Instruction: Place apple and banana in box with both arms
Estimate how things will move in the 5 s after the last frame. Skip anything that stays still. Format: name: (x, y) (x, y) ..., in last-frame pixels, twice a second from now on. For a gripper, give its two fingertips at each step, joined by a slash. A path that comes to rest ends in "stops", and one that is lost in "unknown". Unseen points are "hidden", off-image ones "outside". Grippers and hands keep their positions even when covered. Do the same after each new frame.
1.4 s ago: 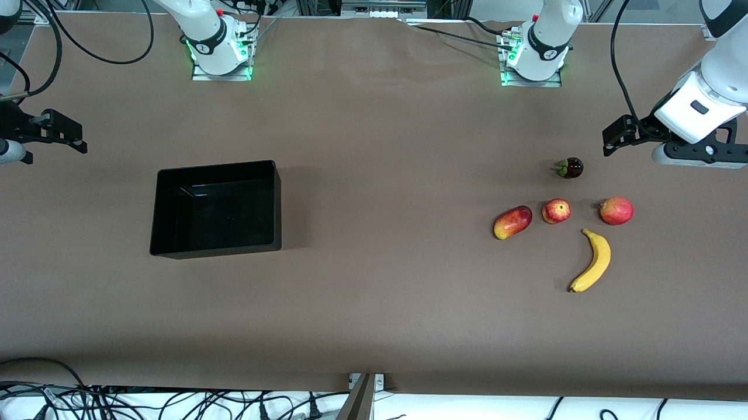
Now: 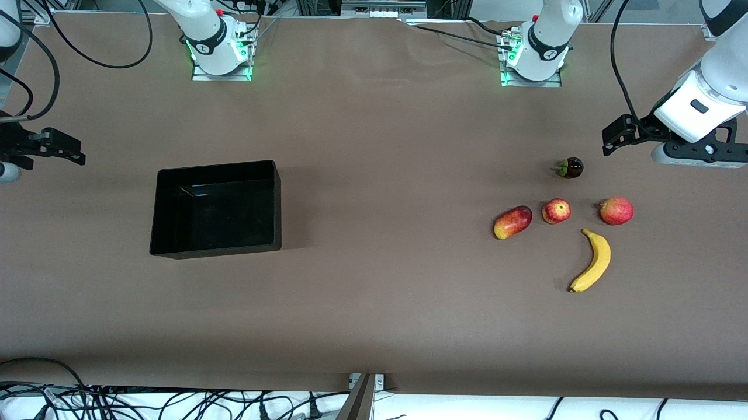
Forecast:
black box: (216, 210) (216, 210) (216, 210) (217, 211) (237, 218) (308, 215) (383, 208) (411, 210) stops
robot's left gripper: (606, 152)/(652, 155) (606, 152)/(652, 155) (606, 152)/(652, 155) (606, 152)/(652, 155) (604, 151)/(651, 154) (601, 147)/(648, 150) (600, 150)/(646, 153) (586, 165)/(628, 168) (565, 214)/(600, 217) (543, 211)/(574, 214) (541, 210)/(569, 211)
robot's right gripper: (35, 164)/(82, 160) (94, 189)/(133, 187) (142, 210)/(172, 209) (162, 203)/(171, 203) (170, 210)/(172, 209) (244, 214)/(246, 214) (334, 200)/(336, 200) (352, 197)/(354, 197) (344, 204)/(360, 205) (255, 214)/(293, 221) (136, 159)/(178, 161)

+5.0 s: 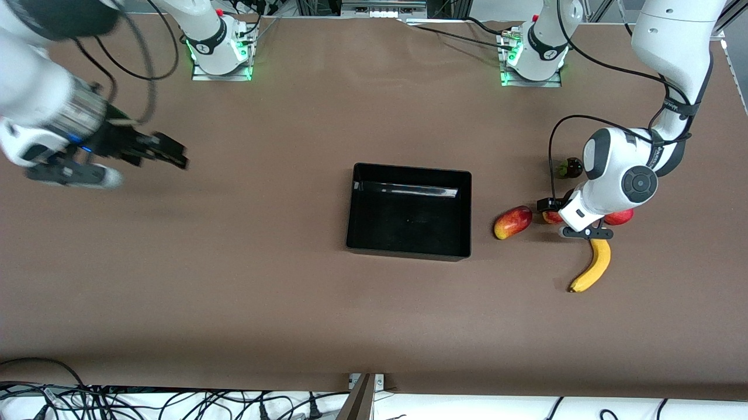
small red apple: (556, 211) hidden hidden hidden hidden (442, 192) stops
yellow banana: (595, 261) (595, 261) (595, 261) (595, 261) (595, 261) (595, 261) (595, 261) (595, 261) (595, 261) (591, 257) (555, 239)
robot's left gripper: (541, 209)/(570, 211) (546, 214)/(568, 214) (500, 192)/(526, 198) (430, 185)/(454, 189) (428, 189)/(450, 192) (425, 194)/(457, 199) (514, 215)/(551, 219) (587, 252)/(621, 269) (584, 259)/(613, 276) (588, 267)/(598, 275) (555, 244)/(564, 254)
robot's right gripper: (143, 163)/(185, 166) (97, 143)/(140, 144) (93, 144)/(138, 145) (88, 145)/(134, 146) stops

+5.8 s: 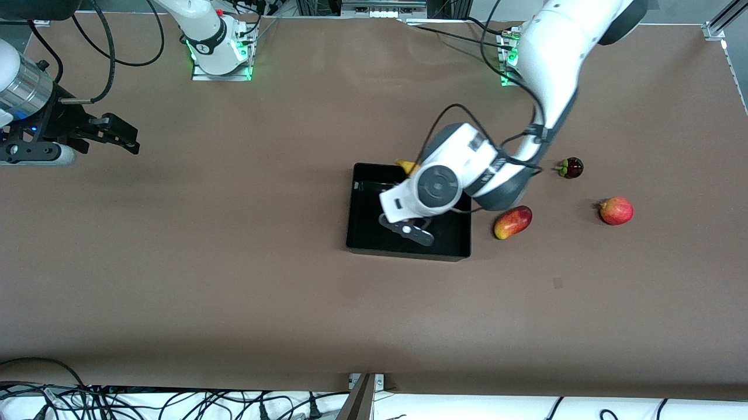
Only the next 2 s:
yellow banana: (409, 195) (399, 193) (399, 211) stops
robot's left gripper: (409, 199)/(420, 204) (395, 200)/(405, 204) (388, 201)/(414, 211) (420, 213)/(454, 223) (547, 224)/(591, 224)

